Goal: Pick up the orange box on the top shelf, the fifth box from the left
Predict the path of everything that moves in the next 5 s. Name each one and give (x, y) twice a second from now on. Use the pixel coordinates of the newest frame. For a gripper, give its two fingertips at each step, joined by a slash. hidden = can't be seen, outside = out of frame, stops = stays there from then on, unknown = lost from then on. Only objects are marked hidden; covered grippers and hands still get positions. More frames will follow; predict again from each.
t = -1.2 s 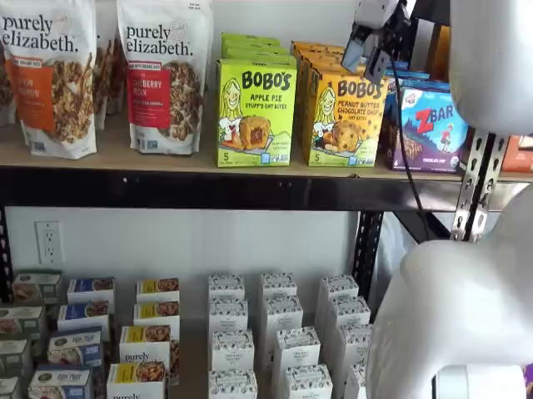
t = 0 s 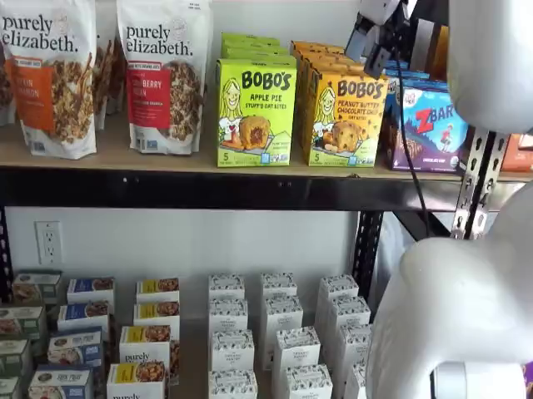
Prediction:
robot gripper: (371, 76)/(351, 59) (369, 78)/(352, 59) (368, 79)/(352, 58) (366, 87)/(351, 65) (364, 99)/(348, 77) (363, 108)/(347, 85) (364, 112)/(348, 88) (364, 114)/(349, 90) (363, 114)/(350, 91) (362, 114)/(351, 92) (360, 113)/(352, 96)

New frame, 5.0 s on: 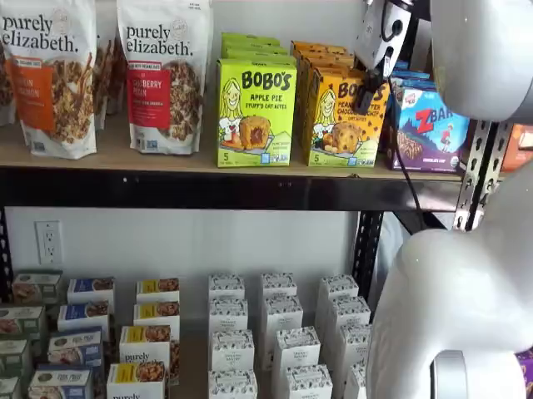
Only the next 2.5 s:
orange Bobo's peanut butter chocolate chip box: (346, 117) (346, 114) (349, 112) (360, 111) (373, 120) (381, 133)
robot gripper: (360, 113)/(352, 96) (359, 109)/(352, 93) (361, 105)/(355, 90) (375, 104)/(367, 89) (389, 111)/(380, 95) (397, 121)/(388, 104)

